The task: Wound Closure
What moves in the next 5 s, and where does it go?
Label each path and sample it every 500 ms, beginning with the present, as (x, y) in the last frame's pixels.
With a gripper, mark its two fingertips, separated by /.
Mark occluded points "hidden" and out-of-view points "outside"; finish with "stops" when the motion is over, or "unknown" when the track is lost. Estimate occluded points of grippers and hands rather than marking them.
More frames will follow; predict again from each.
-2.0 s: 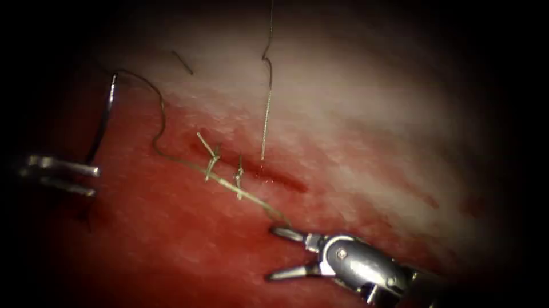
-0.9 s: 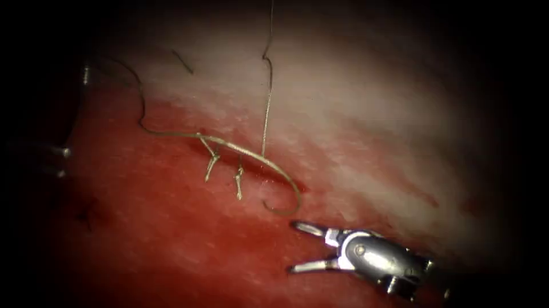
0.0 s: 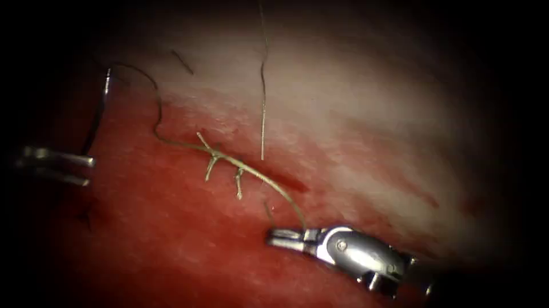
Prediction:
curved suture needle: (99, 116) (108, 96) (105, 92) (105, 92) (108, 94) (109, 95) (109, 95) (109, 95) (109, 95) (104, 92) (98, 87)
green suture thread: (230, 156) (210, 193) (202, 171) (192, 171) (184, 175) (177, 182) (169, 190) (167, 196) (167, 197) stops
short thread offcut: (183, 62) (183, 62) (183, 62) (183, 62) (183, 62) (183, 62) (183, 62) (183, 62) (183, 62) (189, 59) (196, 56)
left gripper: (93, 162)/(88, 182) (103, 135)/(99, 154) (99, 128)/(94, 145) (99, 128)/(94, 145) (104, 129)/(100, 146) (106, 130)/(101, 147) (106, 130)/(101, 148) (106, 131)/(103, 148) (106, 132)/(102, 149) outside outside
right gripper: (269, 232)/(268, 242) outside outside (250, 272)/(249, 307) (255, 212)/(252, 255) (253, 220)/(251, 248) (244, 255)/(244, 264) (228, 293)/(228, 301) outside outside (250, 271)/(248, 307)

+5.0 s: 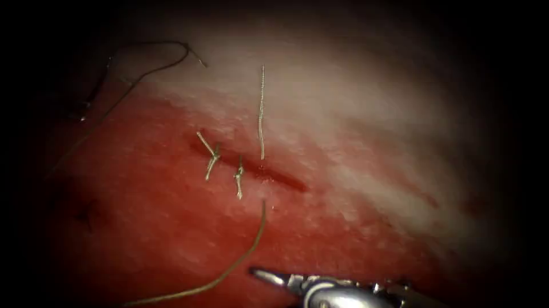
curved suture needle: (98, 87) (115, 81) (172, 86) stops
green suture thread: (167, 201) (168, 199) (189, 210) stops
short thread offcut: (196, 56) (223, 46) (279, 21) stops
left gripper: outside outside outside (104, 91)/(92, 145) (129, 123)/(117, 171) (154, 154)/(142, 197) (175, 196)/(161, 238) (204, 236)/(180, 280) (214, 258)/(184, 298) (214, 273)/(182, 307) (204, 272)/(177, 307)
right gripper: (250, 271)/(248, 307) (277, 214)/(268, 264) (293, 129)/(282, 172) (293, 87)/(279, 115) (280, 95)/(270, 113) (268, 102)/(262, 112) (271, 103)/(267, 133) (301, 123)/(299, 158) (308, 135)/(306, 171) (307, 142)/(305, 178) (306, 143)/(305, 178)

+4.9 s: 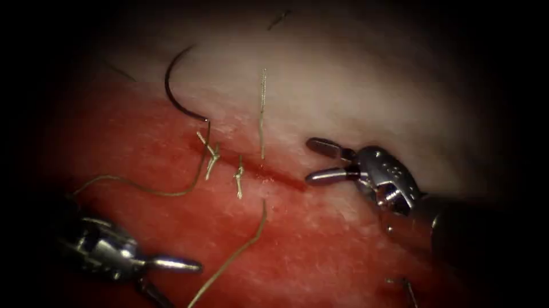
green suture thread: (189, 210) (189, 210) (193, 211) (197, 212) (202, 214) (204, 214) (206, 214) (217, 216) (227, 217) (226, 210) (218, 195)
left gripper: (202, 269)/(176, 307) (214, 287)/(182, 307) (231, 275)/(209, 293) (249, 264)/(236, 277) (267, 252)/(262, 262) (268, 224)/(238, 273) (269, 196)/(214, 284) (295, 215)/(248, 294) (320, 234)/(283, 304) (310, 232)/(282, 288) (275, 217)/(258, 254)
right gripper: (306, 143)/(305, 178) (306, 143)/(305, 179) (293, 169)/(293, 210) (279, 195)/(280, 240) (265, 221)/(267, 271) (271, 218)/(271, 248) (276, 215)/(275, 224) (283, 177)/(283, 186) (290, 140)/(290, 149) (293, 138)/(293, 147) (293, 161)/(293, 170)

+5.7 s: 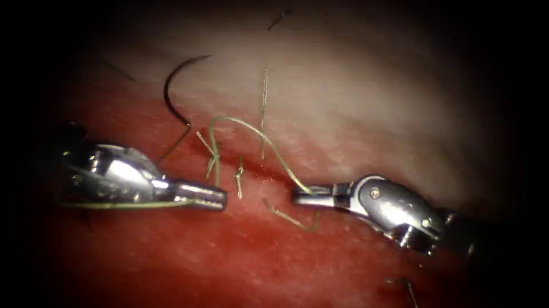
green suture thread: (206, 175) (188, 151) (186, 148) (190, 150) (198, 151) (200, 156) (203, 163) (210, 176) (215, 193) (216, 210) (213, 193)
left gripper: (226, 195)/(225, 207) (184, 153)/(184, 162) (188, 151)/(187, 160) (203, 151)/(202, 161) (222, 151)/(221, 160) (229, 159)/(229, 168) (236, 173)/(235, 183) (257, 200)/(256, 209) (275, 237)/(273, 246) (279, 280)/(276, 291) (276, 228)/(273, 239)
right gripper: (293, 193)/(293, 201) (314, 164)/(314, 217) (325, 129)/(323, 153) (261, 144)/(260, 152) (234, 155)/(233, 163) (228, 151)/(226, 160) (230, 139)/(228, 148) (225, 118)/(219, 145) (222, 100)/(210, 146) (232, 96)/(214, 140) (230, 118)/(216, 163)

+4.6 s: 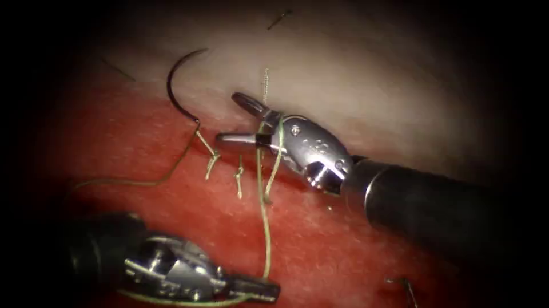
green suture thread: (216, 214) (212, 188) (209, 162) (208, 139) (207, 141) (209, 150) (210, 162) (214, 174) (218, 179) (215, 176) (212, 173)
left gripper: (280, 288)/(276, 299) (275, 213)/(272, 224) (270, 137)/(268, 149) (274, 74)/(271, 86) (272, 79)/(270, 89) (276, 93)/(274, 102) (268, 132)/(266, 140) (259, 173)/(257, 181) (255, 190)/(254, 200) (254, 185)/(253, 194) (254, 179)/(252, 188)
right gripper: (233, 95)/(215, 139) (229, 124)/(217, 169) (224, 153)/(218, 198) (218, 180)/(218, 226) (217, 186)/(219, 232) (215, 184)/(217, 231) (235, 152)/(230, 198) (257, 124)/(247, 161) (266, 116)/(254, 138) (263, 110)/(248, 129) (259, 104)/(243, 120)

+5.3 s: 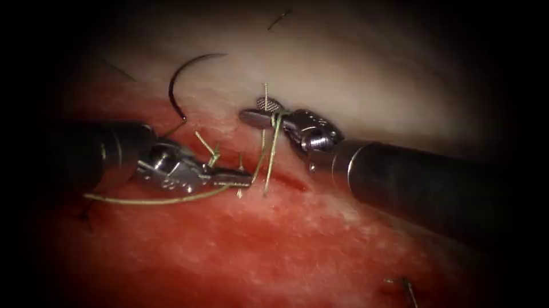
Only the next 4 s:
curved suture needle: (180, 77) (181, 76) (188, 73) (201, 63) (206, 53) (204, 49) (203, 50) (193, 77) (178, 109)
green suture thread: (210, 171) (197, 131) (209, 104) (248, 105) (262, 124) (264, 138) (258, 143) (243, 155) (239, 163)
left gripper: (253, 176)/(251, 185) (233, 93)/(232, 102) (234, 30)/(233, 38) (254, 9)/(253, 16) outside outside outside (235, 40)/(233, 48) (218, 82)/(215, 92)
right gripper: (257, 101)/(239, 115) (258, 133)/(249, 142) (260, 164)/(257, 171) (266, 198)/(262, 206) (267, 243)/(261, 252) (259, 275)/(254, 285) (254, 273)/(247, 296) (258, 259)/(248, 304) (273, 249)/(259, 298)

